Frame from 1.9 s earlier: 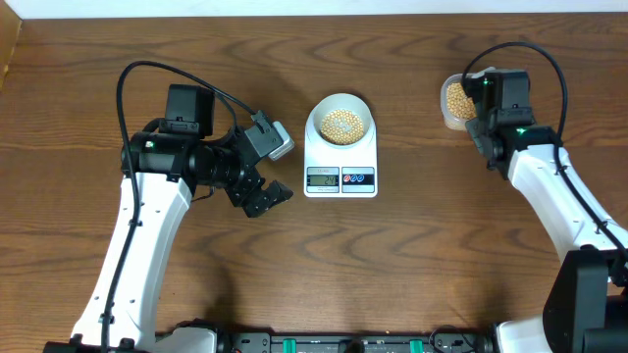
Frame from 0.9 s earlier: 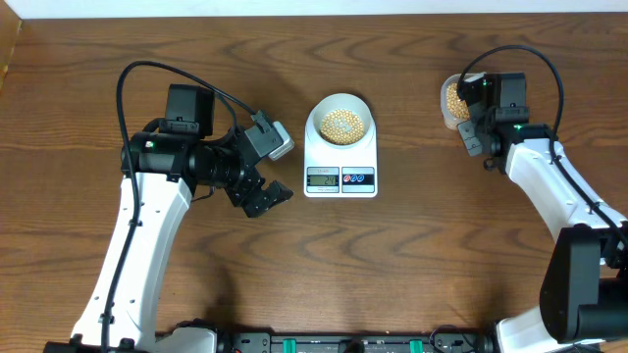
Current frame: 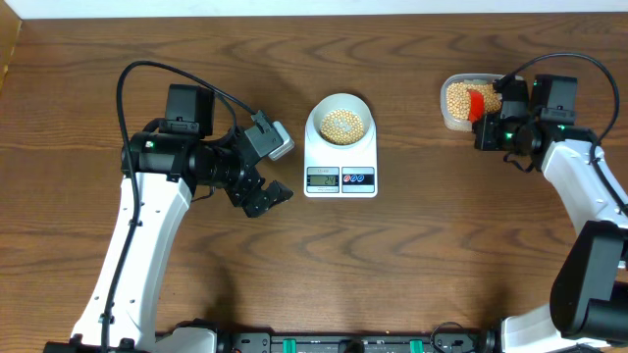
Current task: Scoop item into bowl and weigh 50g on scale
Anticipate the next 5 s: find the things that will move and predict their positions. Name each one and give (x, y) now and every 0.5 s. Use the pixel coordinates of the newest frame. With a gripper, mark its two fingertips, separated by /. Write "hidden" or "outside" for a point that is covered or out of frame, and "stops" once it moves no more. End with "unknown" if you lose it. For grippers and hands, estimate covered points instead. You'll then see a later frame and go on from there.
red measuring scoop: (477, 106) (478, 107) (481, 108) (479, 107) (485, 105) (490, 102) (489, 100) (489, 97) stops
robot's right gripper: (475, 127)/(475, 127) (482, 128)/(482, 128) (489, 129)/(489, 129) (485, 132)/(485, 132) (492, 127)/(492, 127) (498, 123)/(498, 123) (501, 121)/(501, 121) stops

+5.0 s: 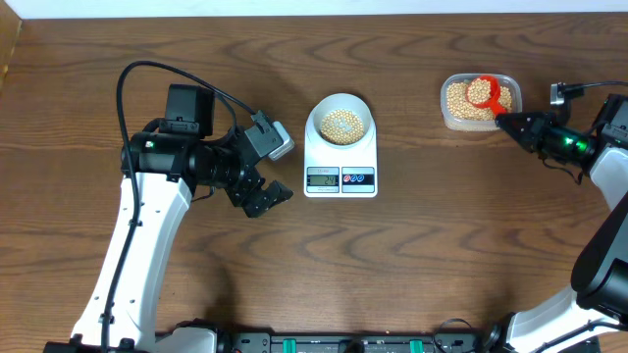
red measuring scoop: (487, 94) (487, 92) (488, 89) (489, 87) (490, 84) (475, 77) (448, 73) (411, 76) (389, 84) (371, 92) (367, 93)
robot's right gripper: (498, 118)/(498, 118) (498, 115)/(498, 115) (499, 114)/(499, 114) (499, 113)/(499, 113) (501, 109)/(501, 109) (488, 101)/(488, 101) (461, 98)/(461, 98) (427, 99)/(427, 99) (398, 105)/(398, 105) (390, 114)/(390, 114) (390, 116)/(390, 116)

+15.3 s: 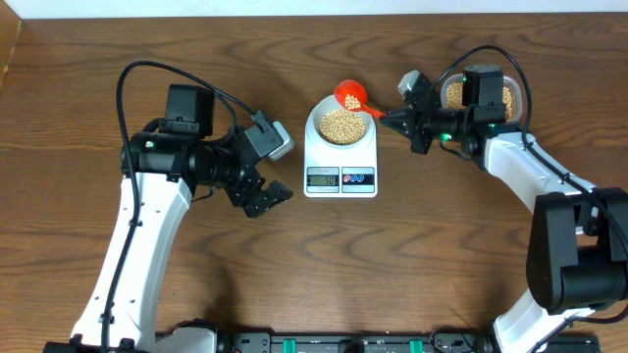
red measuring scoop: (355, 98) (356, 96) (358, 94) (359, 93) (362, 86) (394, 74) (454, 68) (483, 79) (501, 85) (503, 84) (491, 87)
robot's right gripper: (382, 118)/(382, 118) (381, 116)/(381, 116) (381, 116)/(381, 116) (381, 116)/(381, 116) (383, 109)/(383, 109) (414, 99)/(414, 99) (467, 95)/(467, 95) (504, 115)/(504, 115) (511, 116)/(511, 116) (514, 112)/(514, 112) (507, 114)/(507, 114)

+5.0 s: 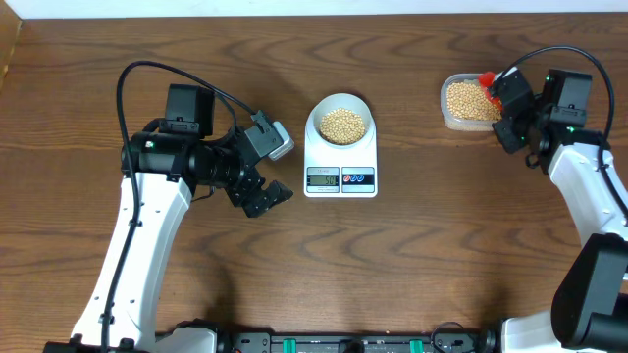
red measuring scoop: (491, 87) (477, 74) (451, 60) (434, 55) (459, 45) (470, 90) (465, 146) (467, 180) (471, 195) (477, 196) (482, 197)
robot's right gripper: (507, 114)/(507, 114) (489, 100)/(489, 100) (459, 86)/(459, 86) (448, 88)/(448, 88) (466, 73)/(466, 73) (492, 122)/(492, 122) (490, 175)/(490, 175) (485, 217)/(485, 217) (480, 215)/(480, 215) (476, 221)/(479, 225) (482, 203)/(511, 227)

